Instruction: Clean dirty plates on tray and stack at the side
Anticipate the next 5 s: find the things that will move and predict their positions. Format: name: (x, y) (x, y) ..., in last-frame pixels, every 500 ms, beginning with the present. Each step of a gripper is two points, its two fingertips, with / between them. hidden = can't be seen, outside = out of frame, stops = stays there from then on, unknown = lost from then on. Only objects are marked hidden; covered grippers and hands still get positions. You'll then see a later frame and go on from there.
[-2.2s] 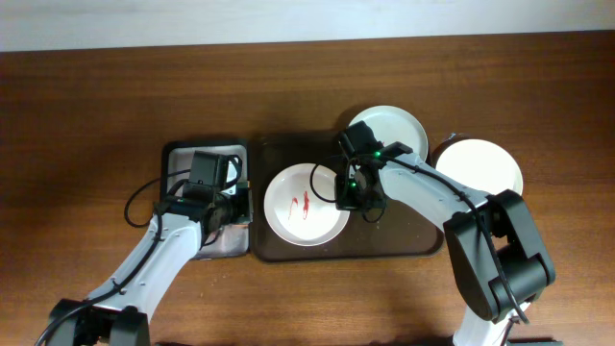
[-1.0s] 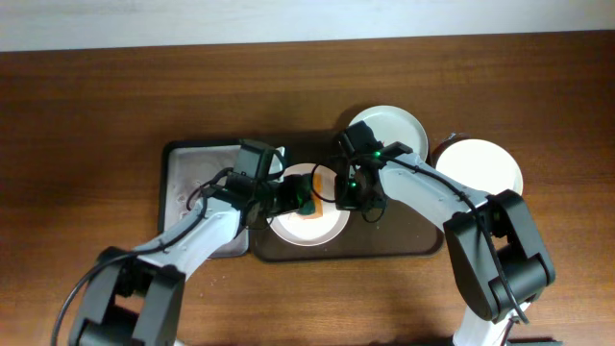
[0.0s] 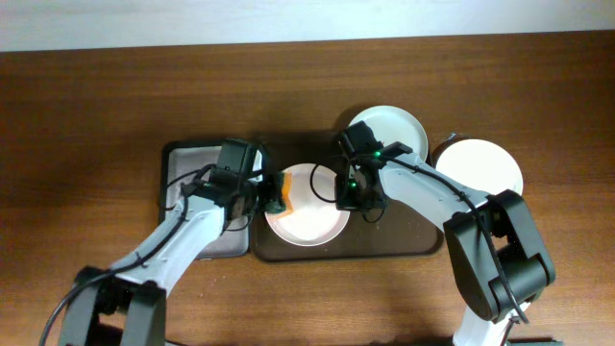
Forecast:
green and orange sponge: (282, 195) (293, 179) (312, 196) (278, 198) (240, 187) (230, 203) (231, 197) (231, 194) (230, 196) (229, 199) (227, 201)
robot's left gripper: (279, 194)/(279, 194) (292, 179)/(292, 179) (307, 193)/(307, 193) (278, 199)/(278, 199) (233, 184)/(233, 184) (219, 200)/(238, 199) (226, 192)/(237, 192) (218, 195)/(242, 194) (235, 205)/(235, 205) (216, 181)/(245, 178) (235, 183)/(235, 183)

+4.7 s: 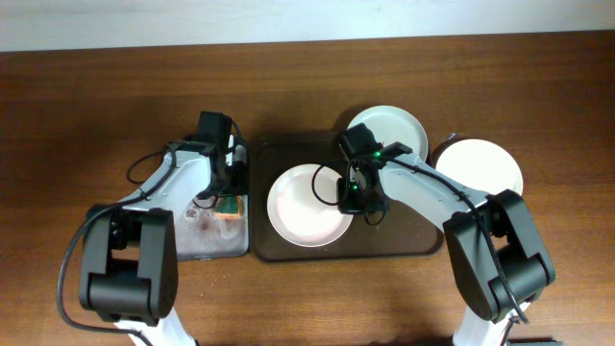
pale pink plate: (309, 206) (308, 207) (307, 208) (322, 198) (335, 181) (327, 157) (341, 152) (448, 148) (480, 178) stops
pale green plate: (386, 145) (386, 145) (386, 145) (386, 145) (386, 145) (386, 145) (386, 145) (386, 145) (386, 145) (386, 145) (359, 166)
robot's left gripper: (220, 187)/(247, 184) (217, 193)/(243, 190) (210, 201)/(240, 198) (207, 201)/(242, 198) stops
robot's right gripper: (349, 208)/(352, 209) (349, 207)/(349, 207) (349, 208)/(351, 208) (357, 193)/(357, 193) (371, 169)/(371, 169) (358, 156)/(358, 156) (381, 152)/(381, 152) (485, 158)/(485, 158) (517, 184)/(528, 197) (457, 157)/(478, 169) (413, 166)/(425, 171)

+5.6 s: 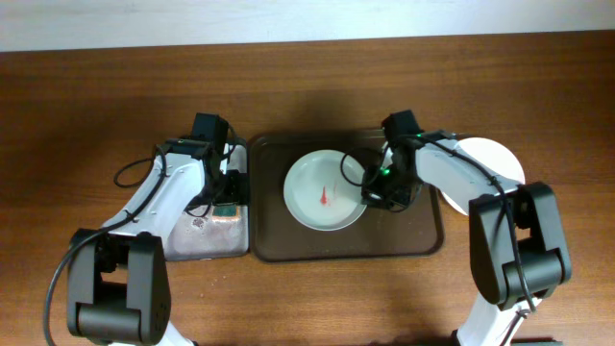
green and orange sponge: (226, 202) (226, 202) (226, 202) (226, 202) (226, 202) (226, 202) (220, 186) (210, 166) (206, 150) (211, 151) (216, 166)
pale green plate: (326, 190) (324, 192) (323, 184) (323, 179) (323, 179) (323, 179) (323, 179) (323, 179) (323, 179) (320, 181) (314, 187)
robot's left gripper: (204, 202)/(245, 198) (204, 202)/(246, 198) (204, 202)/(246, 198) (213, 201)/(237, 199) (220, 194)/(236, 193) (229, 196)/(229, 196) (224, 184)/(224, 184) (202, 159)/(202, 159) (202, 149)/(202, 149) (218, 144)/(218, 144) (222, 145)/(222, 145)
robot's right gripper: (363, 202)/(365, 203) (356, 175)/(366, 176) (361, 188)/(362, 188) (358, 197)/(359, 197) stops

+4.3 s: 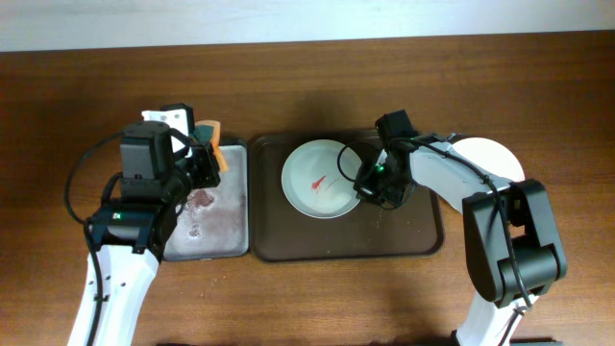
green and orange sponge: (209, 145) (214, 160) (219, 175) (224, 189) (279, 185) (310, 191) (286, 193) (248, 179) (240, 183) (232, 186) (225, 191)
pale green plate: (323, 179) (316, 185) (310, 190) (304, 196) (304, 198) (304, 199) (304, 200) (304, 200) (306, 200) stops
robot's left gripper: (208, 148)/(208, 148) (222, 145)/(222, 145) (221, 145)/(221, 145) (223, 183)/(223, 183) (256, 176)/(256, 176) (323, 191)/(323, 191) (282, 190)/(282, 190) (221, 179)/(221, 179) (213, 195)/(235, 193) (218, 174)/(228, 174) (227, 196)/(227, 196)
robot's right gripper: (359, 197)/(359, 197) (359, 197)/(359, 197) (358, 197)/(359, 197) (343, 207)/(343, 207) (343, 206)/(343, 206) (344, 206)/(344, 206) (344, 206)/(344, 206) (342, 200)/(350, 201) (346, 200)/(350, 200) stops

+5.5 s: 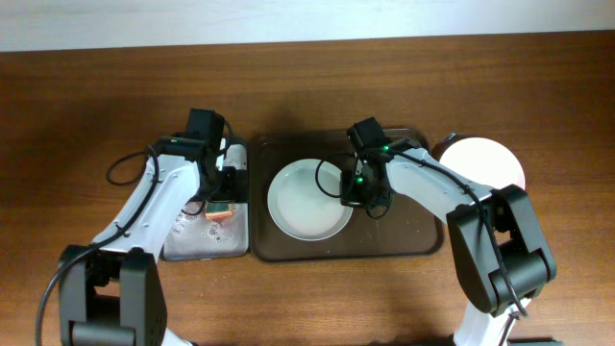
pale green plate: (310, 200) (320, 195) (353, 171) (366, 143) (367, 132) (397, 135) (482, 158) (482, 168) (481, 178) stops
robot's left gripper: (197, 196)/(241, 194) (205, 199)/(249, 196) (206, 197)/(250, 194) (206, 196)/(250, 193) (206, 196)/(250, 193) (206, 196)/(250, 193) (206, 196)/(250, 193) (206, 193)/(250, 190) (193, 232)/(238, 222) (169, 231)/(222, 227) (165, 234)/(218, 230)
robot's right gripper: (349, 203)/(350, 203) (356, 200)/(356, 200) (398, 162)/(398, 162) (395, 144)/(395, 144) (402, 135)/(402, 135) (417, 131)/(417, 131) (525, 175)/(526, 175) (447, 179)/(481, 199) (380, 201)/(427, 199) (433, 222)/(488, 223) (437, 225)/(493, 226)

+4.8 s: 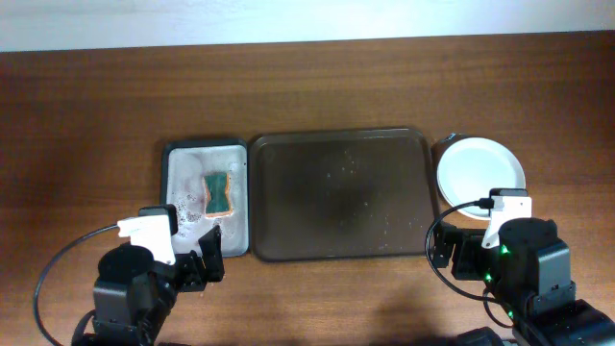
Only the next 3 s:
robot's left gripper: (165, 234)/(218, 230) (165, 234)/(218, 230) (165, 234)/(218, 231) (165, 234)/(218, 231) (155, 233)/(209, 228) (164, 218)/(216, 220) (166, 218)/(218, 222)
robot's right gripper: (436, 223)/(491, 224) (452, 211)/(509, 211) (435, 200)/(487, 195) (421, 212)/(470, 205) stops

